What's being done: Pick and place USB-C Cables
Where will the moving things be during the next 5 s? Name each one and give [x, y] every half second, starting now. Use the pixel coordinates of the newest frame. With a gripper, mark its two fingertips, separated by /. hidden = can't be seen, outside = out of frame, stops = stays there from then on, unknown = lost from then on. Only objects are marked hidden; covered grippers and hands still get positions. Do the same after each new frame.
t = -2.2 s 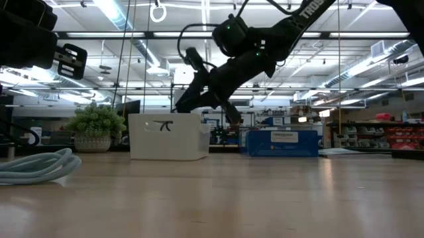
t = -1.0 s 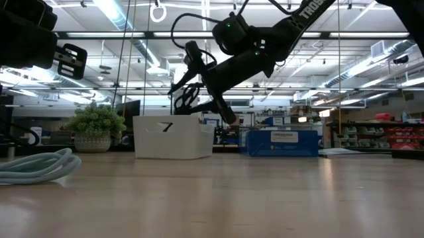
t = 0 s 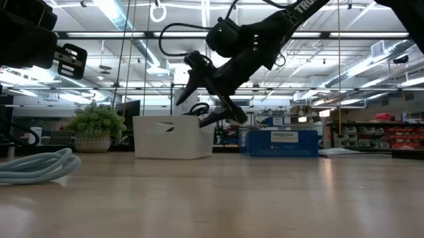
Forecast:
black coiled cable: [187, 120] [184, 123] [184, 122] [182, 128] [181, 127] [180, 126] hidden hidden hidden hidden hidden
robot's right gripper: [176, 104]/[196, 126] [167, 84]/[182, 109] [169, 87]/[177, 99] [180, 134]/[186, 136] [184, 103]/[190, 107] [192, 126]/[194, 127] [198, 119]/[200, 120] [176, 126]/[179, 131] [171, 100]/[176, 108] [174, 104]/[179, 110] [175, 66]/[177, 79]

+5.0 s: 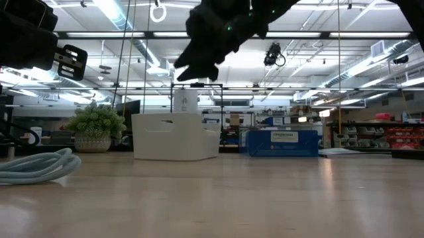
robot's right gripper: [175, 66]/[177, 79] [188, 0]/[185, 22] outside outside outside outside outside outside outside outside outside

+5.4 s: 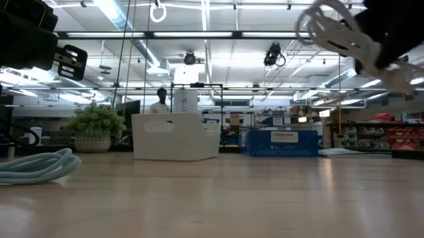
white coiled cable: [358, 47] [299, 46] [266, 9] hidden hidden [202, 24] [188, 70] [182, 110] [175, 125] [169, 130] [168, 130]
robot's right gripper: [381, 68]/[364, 73] [311, 62]/[303, 65] [260, 14]/[257, 17] outside outside [204, 8]/[206, 17] [178, 57]/[182, 65] [173, 116]/[178, 124] [168, 114]/[178, 129] [165, 92]/[176, 114] [155, 33]/[159, 59]

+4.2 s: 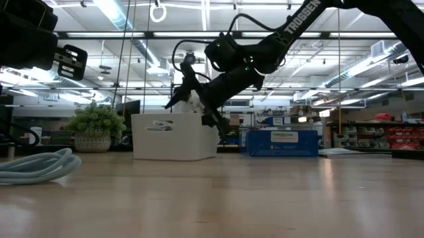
grey-blue coiled cable: [26, 167] [26, 167] [26, 167] [26, 167] [26, 167] [26, 167] [26, 167] [23, 167] [19, 166] [15, 165] [15, 166]
robot's right gripper: [165, 108]/[178, 129] [165, 69]/[174, 93] [144, 19]/[148, 44] [113, 29]/[117, 45] [64, 39]/[72, 58] outside [44, 114]/[43, 123] [49, 164]/[42, 154] [60, 175]/[55, 169] [61, 167]/[60, 167] [62, 143]/[61, 152]

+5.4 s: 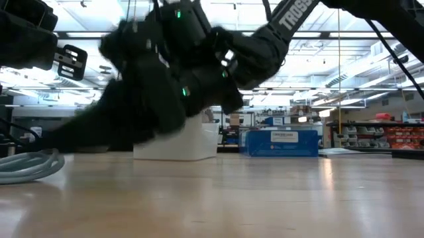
grey-blue coiled cable: [16, 167] [16, 166] [30, 142] [40, 124] hidden hidden hidden hidden hidden [195, 4] [187, 48]
robot's right gripper: [31, 136]/[37, 140] [33, 160]/[39, 158] [47, 163]/[47, 163] [81, 109]/[81, 110] [124, 54]/[124, 54] outside outside outside outside [209, 7]/[210, 7] [198, 45]/[199, 45]

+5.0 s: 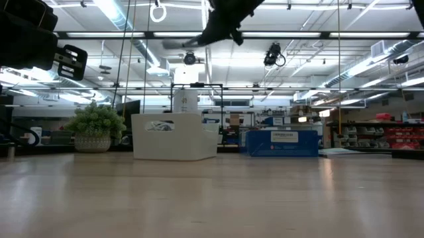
grey-blue coiled cable: [185, 44] [203, 106] [204, 121] [203, 126] hidden hidden hidden hidden hidden hidden hidden
robot's right gripper: [199, 41]/[199, 42] [211, 98]/[211, 99] [211, 115]/[212, 115] [203, 112]/[209, 114] [183, 92]/[190, 100] [188, 85]/[193, 93] [195, 44]/[199, 50] outside/[218, 2] outside outside outside

